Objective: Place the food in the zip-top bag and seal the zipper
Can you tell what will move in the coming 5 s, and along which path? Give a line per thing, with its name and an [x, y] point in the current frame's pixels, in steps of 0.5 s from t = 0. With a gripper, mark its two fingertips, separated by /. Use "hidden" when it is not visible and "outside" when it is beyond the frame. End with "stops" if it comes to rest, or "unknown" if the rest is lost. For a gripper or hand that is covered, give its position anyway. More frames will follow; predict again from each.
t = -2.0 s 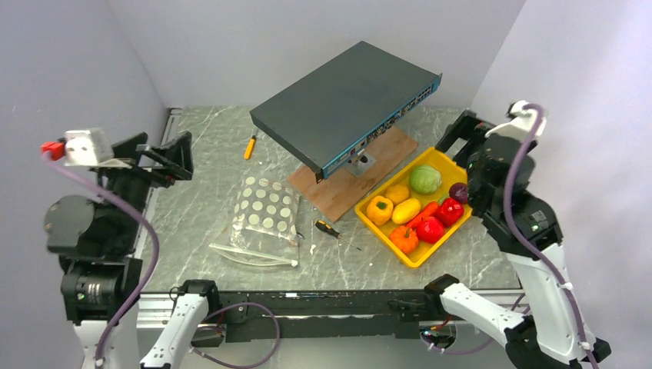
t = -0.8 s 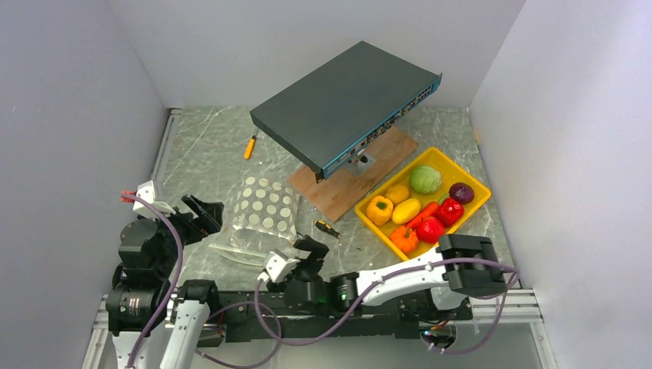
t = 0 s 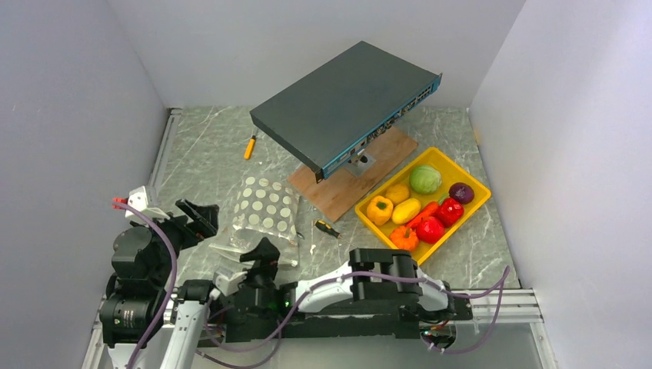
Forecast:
clear zip-top bag with white dots: [262, 221] [263, 222] [256, 218] [244, 211] [234, 205] [241, 209] [248, 211] [232, 205] [224, 206] [224, 208] [250, 213]
robot's left gripper: [185, 216]/[215, 206] [186, 216]/[215, 206] [167, 214]/[199, 207] [189, 215]/[221, 208] [172, 218]/[206, 212] [196, 219]/[226, 213] [209, 218]/[234, 212] [201, 204]/[221, 201] [193, 209]/[208, 207] [198, 208]/[198, 208] [238, 206]/[238, 206]
robot's right gripper: [257, 260]/[263, 239] [265, 239]/[265, 239] [253, 218]/[253, 218] [260, 234]/[260, 234] [232, 205]/[232, 205] [246, 227]/[246, 227] [254, 221]/[254, 221] [234, 209]/[234, 209] [229, 212]/[229, 212] [234, 223]/[250, 220] [296, 228]/[322, 214]

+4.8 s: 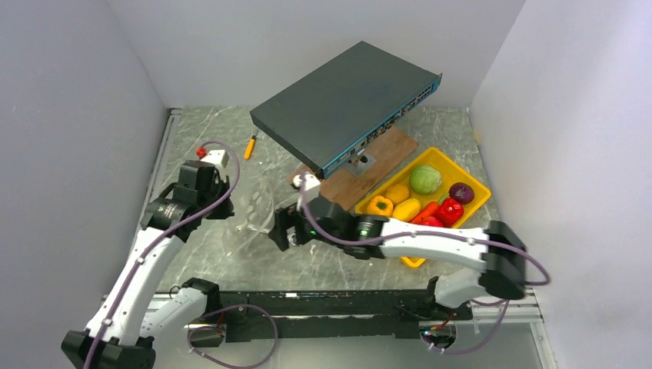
clear zip-top bag with white dots: [249, 213] [252, 212] [251, 211] [251, 210] [250, 208] [250, 208] [251, 209] [252, 210] [252, 208] [249, 198] [239, 187]
green cabbage: [426, 179] [426, 179] [426, 179] [426, 179] [426, 179] [426, 175] [405, 181] [347, 223] [284, 226] [252, 207] [257, 195]
robot's left gripper: [231, 207]/[231, 207] [239, 203]/[239, 203] [236, 203]/[236, 203] [237, 204]/[237, 204] [238, 204]/[238, 204] [238, 205]/[238, 205] [241, 206]/[241, 206] [241, 206]/[241, 206] [241, 205]/[241, 205] [237, 198]/[237, 198] [247, 205]/[247, 205]
robot's right gripper: [270, 233]/[295, 220] [371, 197]/[401, 203] [423, 180]/[446, 200] [417, 173]/[439, 191] [413, 174]/[433, 189] [420, 180]/[424, 182] [414, 176]/[421, 180] [351, 226]/[361, 223] [275, 246]/[284, 237] [253, 217]/[264, 210] [258, 203]/[269, 198]

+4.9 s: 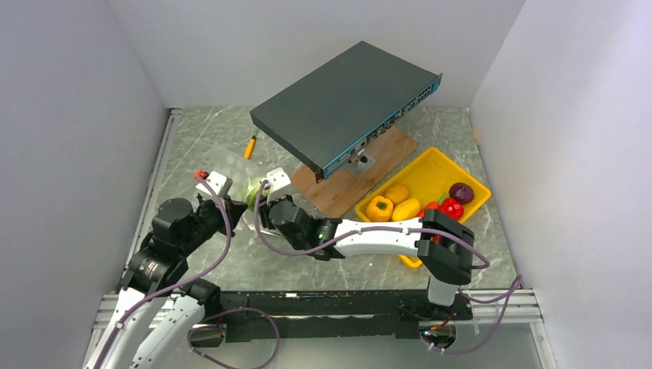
clear zip-top bag with white dots: [238, 186] [242, 200] [244, 211] [246, 210] stops
green cabbage: [259, 196] [243, 192] [241, 211] [236, 210] stops
robot's left gripper: [246, 204]/[246, 204] [247, 206]/[247, 206] [235, 203]/[235, 203] [228, 200]/[228, 200] [233, 201]/[233, 201] stops
robot's right gripper: [258, 205]/[269, 200] [244, 202]/[254, 197] [234, 211]/[259, 198] [244, 211]/[268, 192] [296, 213]/[321, 194] [345, 210]/[374, 201] [378, 200]/[406, 207] [369, 213]/[394, 217] [365, 209]/[391, 213] [371, 206]/[388, 208] [366, 203]/[384, 204]

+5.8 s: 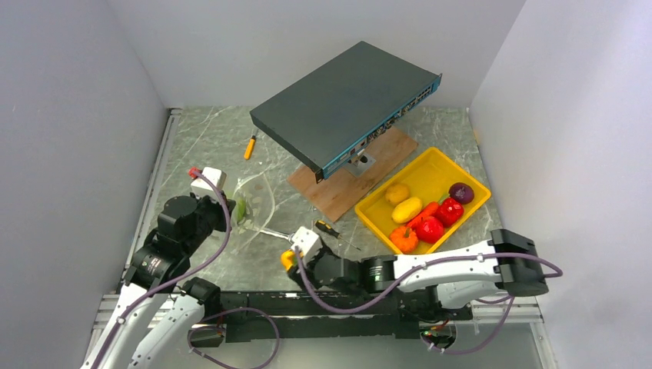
clear zip-top bag with white dots: [250, 209] [248, 211] [245, 211] [243, 212] [241, 215] [241, 215] [240, 215] [214, 204] [208, 207] [212, 218] [214, 224]
green cabbage: [232, 210] [232, 208] [232, 207] [232, 206] [232, 206] [232, 206] [230, 205] [233, 209] [208, 208] [208, 222] [211, 228]
yellow bell pepper: [293, 262] [241, 228] [240, 209] [240, 211] [236, 228] [236, 227] [234, 227] [220, 223] [206, 228] [214, 240] [219, 247]
robot's left gripper: [234, 202]/[234, 202] [229, 201]/[229, 201] [225, 200]/[225, 200] [224, 200]/[224, 200] [223, 199]/[223, 199] [223, 199]/[223, 199] [219, 198]/[219, 198] [190, 201]/[190, 201] [183, 204]/[183, 204] [169, 185]/[169, 185] [191, 206]/[191, 206]
robot's right gripper: [291, 271]/[305, 252] [236, 240]/[254, 221] [235, 220]/[253, 205] [231, 224]/[249, 209] [227, 228]/[249, 208] [247, 215]/[269, 199] [261, 210]/[261, 210] [219, 179]/[219, 179] [212, 188]/[212, 188] [206, 187]/[206, 187] [217, 198]/[217, 197]

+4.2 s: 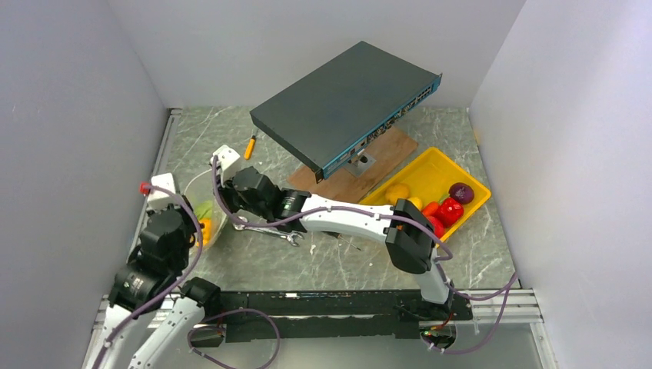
clear zip-top bag with white dots: [206, 211] [217, 223] [213, 225] [209, 227] [209, 232] [209, 233] [214, 233] [221, 229] [227, 219] stops
green cabbage: [202, 213] [213, 228] [209, 228] [206, 230] [207, 232] [208, 231] [211, 229] [216, 226] [222, 224] stops
yellow bell pepper: [202, 232] [223, 246] [216, 248] [211, 251] [213, 253] [212, 253] [215, 250] [222, 246] [224, 243] stops
robot's left gripper: [186, 201]/[186, 201] [199, 217]/[199, 217] [184, 216]/[184, 216] [186, 209]/[186, 209] [182, 214]/[182, 214] [169, 232]/[195, 224] [181, 230]/[191, 228] [202, 215]/[202, 215] [214, 203]/[214, 203] stops
robot's right gripper: [215, 193]/[215, 193] [216, 199]/[216, 199] [213, 195]/[213, 195] [210, 198]/[210, 198] [210, 205]/[210, 205] [207, 211]/[207, 210] [206, 211]/[206, 211] [213, 210]/[232, 192] [306, 217]/[330, 196] [373, 201]/[404, 204] [398, 216]/[424, 232]

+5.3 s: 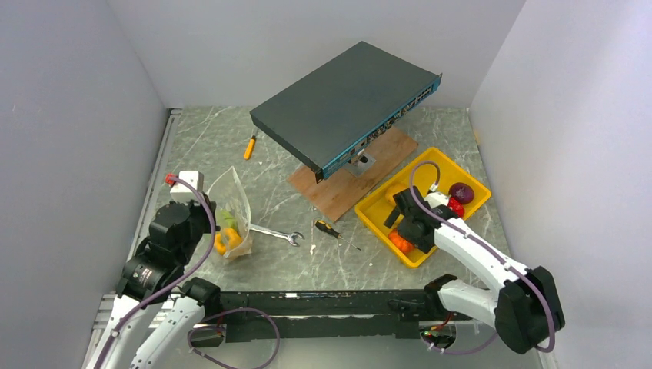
clear zip-top bag with white dots: [228, 216] [228, 216] [228, 216] [227, 216] [227, 216] [227, 216] [226, 218] [221, 223] [218, 223] [215, 221] [211, 222]
yellow bell pepper: [227, 241] [227, 240] [226, 240] [225, 240] [225, 240] [226, 239] [225, 239] [220, 242] [215, 242] [211, 241] [207, 243]
small orange pumpkin: [402, 240] [403, 239] [396, 210] [330, 235] [268, 228] [230, 215] [225, 203] [222, 213] [219, 220] [214, 212] [214, 213]
robot's left gripper: [214, 202]/[214, 202] [214, 202]/[214, 202] [212, 202]/[212, 202] [210, 202]/[210, 202] [210, 202]/[210, 202] [208, 202]/[208, 202] [210, 203]/[210, 203] [210, 204]/[210, 204] [211, 202]/[211, 202] [204, 199]/[204, 199] [196, 199]/[196, 199]
robot's right gripper: [393, 226]/[418, 243] [395, 234]/[411, 245] [382, 204]/[403, 210] [319, 250]/[336, 236] [252, 252]/[271, 232] [223, 211]/[244, 196] [222, 213]/[244, 199] [218, 234]/[231, 211] [211, 237]/[220, 212] [205, 226]/[220, 202] [210, 226]/[228, 205]

